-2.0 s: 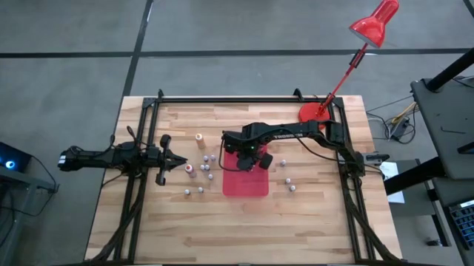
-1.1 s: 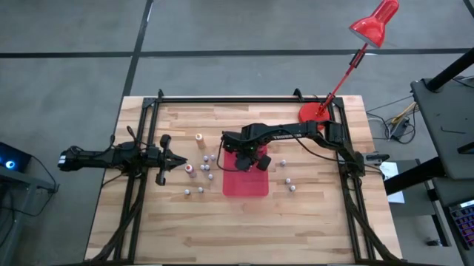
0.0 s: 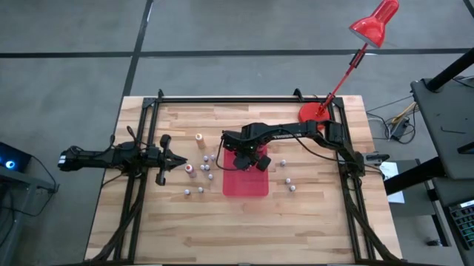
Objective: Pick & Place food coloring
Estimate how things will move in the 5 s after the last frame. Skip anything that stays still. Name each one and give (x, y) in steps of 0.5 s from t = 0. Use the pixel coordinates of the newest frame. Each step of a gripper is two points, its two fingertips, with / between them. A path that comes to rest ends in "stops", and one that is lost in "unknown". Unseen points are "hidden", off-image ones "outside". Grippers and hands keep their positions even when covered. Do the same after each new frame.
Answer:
robot's right gripper: (247, 163)/(242, 160) (244, 161)/(239, 157) (245, 161)/(242, 156) (261, 167)/(258, 162) (280, 168)/(278, 165) (288, 164)/(288, 164) (290, 159)/(290, 159) (291, 159)/(291, 159) (286, 155)/(285, 155) (284, 157)/(281, 155) (286, 160)/(279, 155)

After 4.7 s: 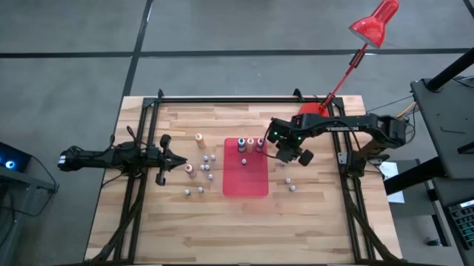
robot's right gripper: (285, 158)/(280, 155) (285, 162)/(279, 157) (285, 167)/(280, 161) (284, 167)/(279, 162) (284, 166)/(279, 161) (284, 166)/(281, 163) (284, 165)/(282, 163) (285, 160)/(283, 158) (272, 153)/(270, 151) (265, 157)/(262, 155) (257, 159)/(255, 158)

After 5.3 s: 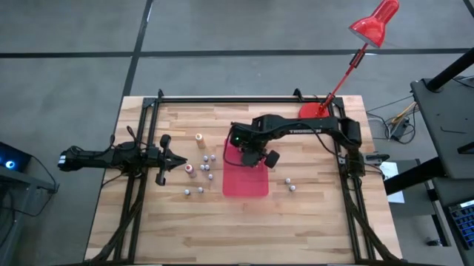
robot's right gripper: (250, 159)/(248, 158) (255, 162)/(253, 161) (254, 164)/(252, 162) (253, 164)/(250, 163) (254, 164)/(252, 163) (256, 164)/(254, 163) (254, 164)/(252, 163) (254, 168)/(252, 167) stops

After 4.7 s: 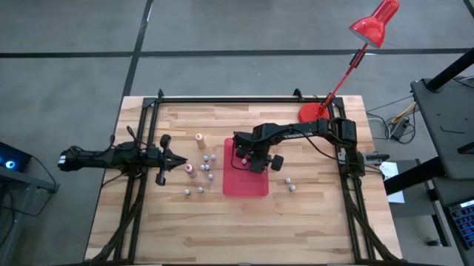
robot's right gripper: (258, 168)/(254, 167) (257, 168)/(254, 167) (257, 168)/(254, 166) (258, 168)/(253, 165) (257, 165)/(253, 160) (271, 174)/(267, 169) (287, 180)/(283, 175) (290, 181)/(287, 174) stops

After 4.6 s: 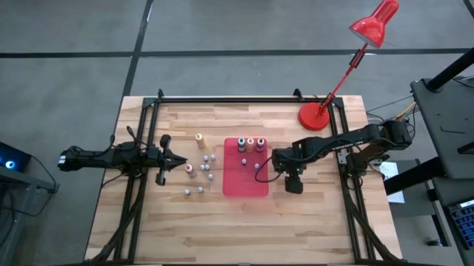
robot's right gripper: (287, 183)/(287, 174) (288, 184)/(288, 176) (287, 184)/(287, 176) (287, 182)/(287, 178) (287, 181)/(287, 179) (283, 178)/(282, 175) (275, 176)/(274, 173) (265, 174)/(264, 171) (255, 173)/(254, 170) (249, 171)/(248, 169) (247, 172)/(247, 170)

